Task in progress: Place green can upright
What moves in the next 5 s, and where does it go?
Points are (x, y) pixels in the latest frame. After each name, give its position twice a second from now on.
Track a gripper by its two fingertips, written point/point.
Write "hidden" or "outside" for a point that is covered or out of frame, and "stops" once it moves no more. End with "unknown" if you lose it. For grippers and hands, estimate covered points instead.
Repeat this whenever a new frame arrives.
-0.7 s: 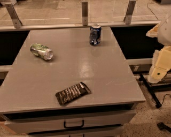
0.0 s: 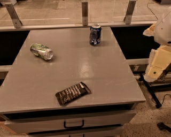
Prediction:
green can: (42, 52) (42, 52) (42, 52) (42, 52) (42, 52) (42, 52) (42, 52) (42, 52) (43, 50) (45, 45) (42, 36)
robot gripper: (148, 80)/(144, 33) (111, 73)/(111, 32) (74, 66)/(78, 30) (71, 65)/(75, 30) (62, 62)/(68, 29) (45, 59)/(54, 29) (28, 55)/(40, 28) (29, 55)/(46, 35) (35, 54)/(48, 40) (38, 49)/(47, 40) (33, 40)/(42, 31)

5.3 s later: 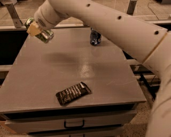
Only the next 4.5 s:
green can: (39, 30) (45, 31) (50, 31) (56, 33) (63, 38) (69, 43) (72, 47) (74, 49) (73, 50) (73, 51)
robot gripper: (29, 34)/(38, 25) (35, 33)/(43, 24) (41, 32)/(48, 24) (48, 34)/(54, 25) (55, 39)/(61, 30) (62, 44)/(67, 35) (65, 48)/(71, 39) (67, 51)/(73, 41) (67, 53)/(72, 42) (72, 59)/(80, 41)

